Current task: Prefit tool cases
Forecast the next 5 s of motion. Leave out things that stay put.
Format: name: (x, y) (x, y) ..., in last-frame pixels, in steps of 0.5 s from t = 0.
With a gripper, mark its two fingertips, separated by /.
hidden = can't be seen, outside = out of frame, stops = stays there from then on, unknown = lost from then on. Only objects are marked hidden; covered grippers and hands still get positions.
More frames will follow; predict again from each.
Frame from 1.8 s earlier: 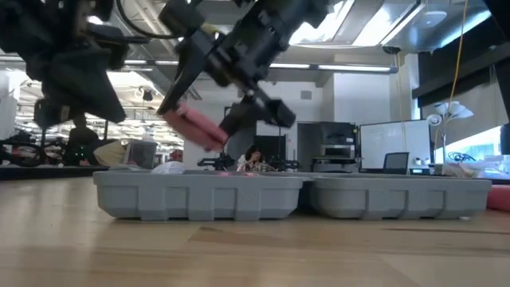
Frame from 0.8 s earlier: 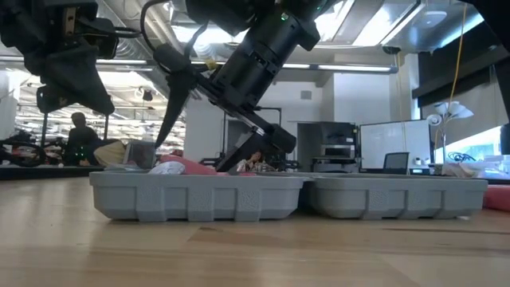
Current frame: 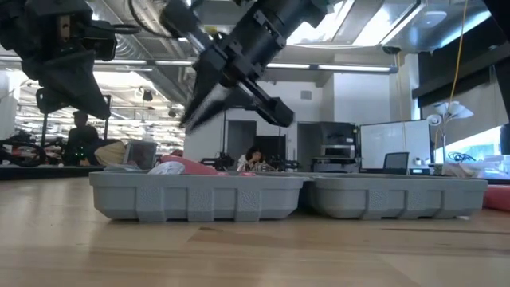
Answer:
gray plastic tool case: (288, 196) (288, 196) (290, 196) (291, 196) (273, 196) (269, 196) (265, 196) (269, 195) (272, 194) (272, 194) (261, 192)
red block-shaped tool: (188, 167) (206, 166) (205, 167) (203, 169) (193, 170) (191, 170) (189, 169) (188, 168) (188, 168) (188, 168) (186, 175)
robot's left gripper: (110, 116)/(110, 116) (110, 116)/(110, 116) (111, 118)/(111, 118) (112, 119)/(112, 118) (117, 149)/(117, 149) (118, 175)/(118, 175) (124, 190)/(124, 190) (134, 191)/(134, 191) stops
robot's right gripper: (184, 128)/(188, 131) (173, 172)/(173, 172) (186, 120)/(186, 120) (232, 154)/(233, 154) (219, 171)/(219, 171) (221, 171)/(221, 171) (206, 163)/(206, 163) (199, 166)/(199, 166) (208, 155)/(208, 155) (192, 148)/(192, 148) (184, 174)/(184, 174)

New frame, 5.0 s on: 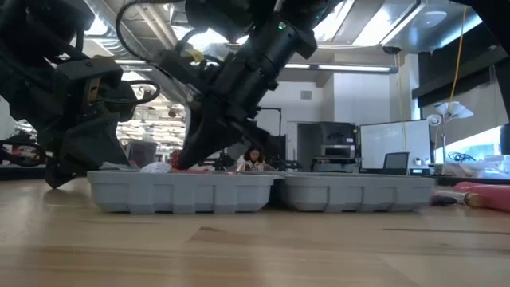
gray plastic tool case: (261, 192) (262, 192) (263, 192) (265, 192) (270, 192) (271, 192) (276, 192) (282, 191) stops
red block-shaped tool: (186, 175) (187, 175) (188, 175) (189, 175) (192, 175) (193, 175) (196, 175) (200, 175) stops
red-handled screwdriver: (490, 196) (490, 196) (490, 196) (490, 196) (490, 196) (490, 196) (490, 196) (490, 196) hidden (498, 196) (488, 185)
clear tester screwdriver with brass cap: (453, 197) (453, 197) (453, 197) (453, 197) (453, 197) (453, 197) (455, 197) (457, 197) (480, 198) (457, 196) (480, 198)
robot's left gripper: (132, 189)/(132, 189) (130, 190)/(130, 190) (130, 187)/(130, 187) (131, 187)/(131, 187) (118, 191)/(118, 191) (110, 195)/(110, 195) (114, 194)/(114, 194) (127, 192)/(127, 192) stops
robot's right gripper: (184, 174)/(184, 174) (177, 129)/(177, 129) (177, 140)/(177, 140) (168, 173)/(168, 173) (223, 116)/(223, 116) (394, 100)/(394, 100) (456, 103)/(486, 112) (459, 173)/(507, 183) (504, 199)/outside (489, 212)/outside (504, 189)/(508, 189)

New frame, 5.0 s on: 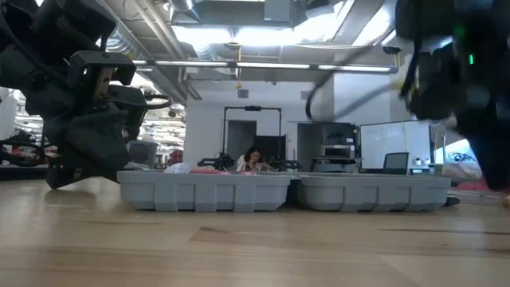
gray plastic tool case: (284, 191) (284, 191) (303, 193) (311, 194) (318, 194) (323, 195) stops
red block-shaped tool: (202, 175) (202, 175) (209, 175) (212, 175) (216, 175) stops
red-handled screwdriver: (488, 185) (405, 103) (406, 149) (409, 171) (413, 177) stops
clear tester screwdriver with brass cap: (480, 198) (480, 198) (480, 198) (480, 198) (480, 198) (480, 198) (480, 198) (478, 188) (474, 172) (340, 123) (293, 167)
robot's left gripper: (128, 191)/(128, 191) (123, 192)/(123, 192) (122, 192)/(122, 192) (119, 192)/(119, 192) (119, 193)/(119, 193) (120, 192)/(120, 192) (120, 193)/(120, 193) (126, 192)/(126, 192) (127, 193)/(127, 193) (120, 195)/(120, 195) (107, 197)/(107, 197)
robot's right gripper: (504, 189)/(508, 189) (382, 111)/(387, 114) (372, 172)/(378, 174) (388, 173)/(395, 175) (386, 169)/(420, 177) (430, 114)/(448, 111) (468, 165)/(491, 167) (459, 201)/(483, 200) (481, 171)/(482, 171) (341, 125)/(342, 126) (343, 152)/(344, 153)

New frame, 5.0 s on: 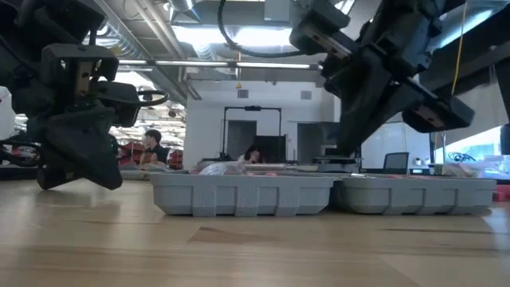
gray plastic tool case: (323, 195) (323, 195) (323, 195) (323, 195) (347, 195) (349, 195) (350, 195) (342, 195) (339, 195) (324, 195) (266, 194)
red block-shaped tool: (219, 175) (219, 175) (219, 175) (219, 175) hidden hidden hidden hidden (221, 175) (210, 175) (178, 174)
red-handled screwdriver: (414, 179) (414, 179) (414, 179) (414, 179) (432, 179) (432, 179) (433, 179) (425, 179) (422, 179) (408, 179) (369, 178)
clear tester screwdriver with brass cap: (293, 167) (265, 169) (243, 170) (243, 170) (272, 169) (272, 169) (273, 169) (273, 159) (229, 119) (195, 123) (152, 108)
robot's left gripper: (107, 197)/(107, 197) (83, 194)/(83, 191) (129, 86)/(111, 68) (191, 147)/(169, 143) (212, 174)/(191, 174) (234, 142)/(220, 139) (229, 173)/(209, 176) (221, 183)/(218, 183) (190, 133)/(188, 131) (155, 141)/(155, 139) (122, 128)/(123, 125)
robot's right gripper: (343, 152)/(344, 153) (342, 112)/(343, 113) (362, 105)/(378, 122) (359, 108)/(373, 124) (361, 114)/(375, 128) (361, 116)/(375, 129) (363, 116)/(377, 130) (356, 108)/(370, 122) (436, 130)/(443, 132) (441, 180)/(441, 180) (380, 180)/(380, 180)

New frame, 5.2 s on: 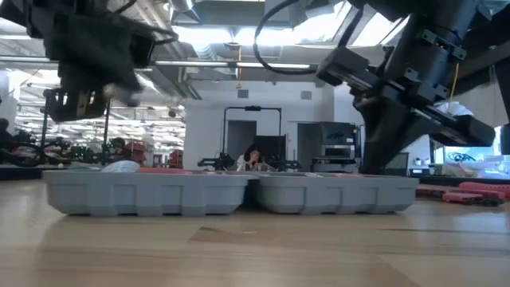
gray plastic tool case: (231, 193) (225, 193) (206, 192) (151, 191) (143, 191) stops
red block-shaped tool: (159, 173) (155, 173) (145, 172) (112, 171) (100, 171) stops
red-handled screwdriver: (347, 178) (342, 178) (327, 176) (287, 176) (277, 176) stops
clear tester screwdriver with brass cap: (131, 97) (178, 91) (155, 111) (155, 101) (178, 94) (199, 102) (273, 166) (265, 167) (265, 167) (265, 167) (248, 151)
robot's left gripper: (136, 102)/(137, 98) (162, 90)/(164, 86) (158, 113)/(161, 110) (147, 100)/(150, 97) (177, 89)/(180, 85) (196, 94)/(199, 90) (200, 73)/(201, 73) (124, 48)/(125, 47) (92, 88)/(100, 80) (63, 144)/(69, 139) (65, 144)/(73, 138)
robot's right gripper: (366, 175)/(366, 175) (377, 170)/(377, 170) (376, 186)/(376, 186) (319, 192)/(319, 192) (291, 186)/(291, 186) (340, 171)/(340, 171) (340, 168)/(340, 168) (289, 109)/(290, 110) (263, 133)/(273, 142) (270, 147)/(283, 154) (271, 173)/(280, 174)

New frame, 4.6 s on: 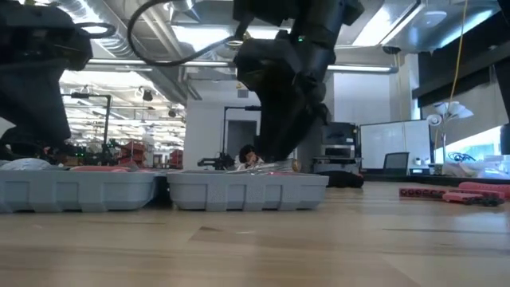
clear tester screwdriver with brass cap: (265, 167) (243, 147) (222, 127) (206, 132) (193, 154) (190, 165) (190, 173) (190, 173) hidden hidden hidden
robot's left gripper: (64, 144)/(70, 137) (65, 144)/(73, 138) (32, 141)/(40, 134) (27, 135)/(33, 127) (16, 136)/(21, 127) (16, 136)/(21, 127) (16, 136)/(21, 128) (16, 136)/(21, 128) (16, 136)/(22, 128) (33, 138)/(41, 130) (48, 138)/(58, 131)
robot's right gripper: (266, 155)/(279, 161) (275, 174)/(279, 174) (256, 131)/(258, 132) (201, 120)/(204, 123) (190, 151)/(194, 153) (186, 158)/(200, 167) (205, 151)/(234, 169) (188, 167)/(188, 167) (192, 142)/(192, 142) (374, 121)/(374, 121) (431, 132)/(432, 132)

